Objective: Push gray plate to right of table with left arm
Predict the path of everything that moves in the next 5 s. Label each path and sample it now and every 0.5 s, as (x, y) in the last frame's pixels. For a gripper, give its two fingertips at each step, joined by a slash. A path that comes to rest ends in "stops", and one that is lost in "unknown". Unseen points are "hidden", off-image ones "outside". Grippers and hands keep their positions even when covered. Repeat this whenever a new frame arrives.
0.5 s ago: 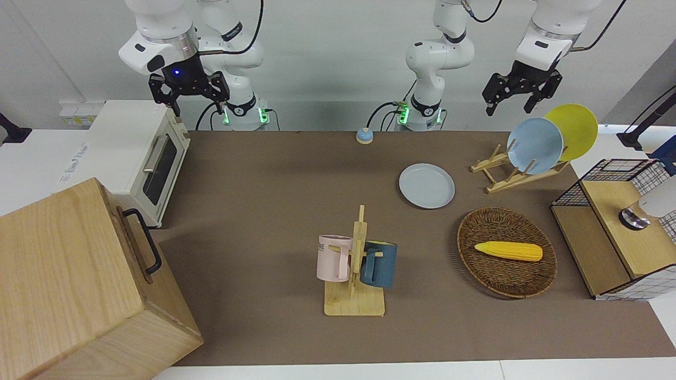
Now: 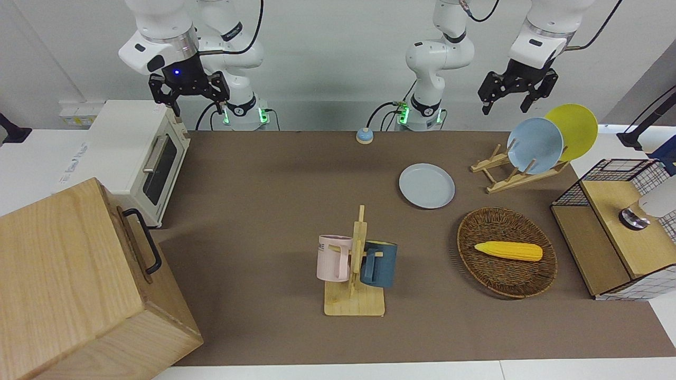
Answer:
gray plate: (427, 186) (427, 186) (427, 186) (427, 186) (427, 186) (427, 186) (427, 186) (426, 185) (426, 184) (421, 184) (395, 184)
right gripper: (485, 114)/(523, 112) (486, 117)/(523, 115) (487, 120)/(523, 118) (484, 128)/(519, 126) (482, 137)/(515, 134) (466, 157)/(496, 154) (451, 170)/(478, 167) (444, 174)/(464, 174) (442, 174)/(450, 178) (438, 174)/(443, 180) (411, 174)/(417, 180)

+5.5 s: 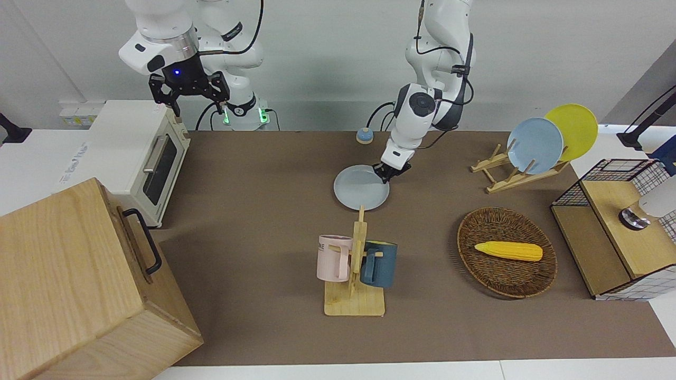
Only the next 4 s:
gray plate: (361, 188) (335, 189) (316, 190) (304, 190) (299, 191) stops
right gripper: (377, 175)/(384, 183) (350, 175)/(358, 183) (330, 176)/(339, 184) (319, 178)/(330, 185) (316, 185)/(330, 185) (322, 185)/(348, 182) (365, 173)/(394, 171) (411, 161)/(442, 160) (451, 151)/(484, 150)

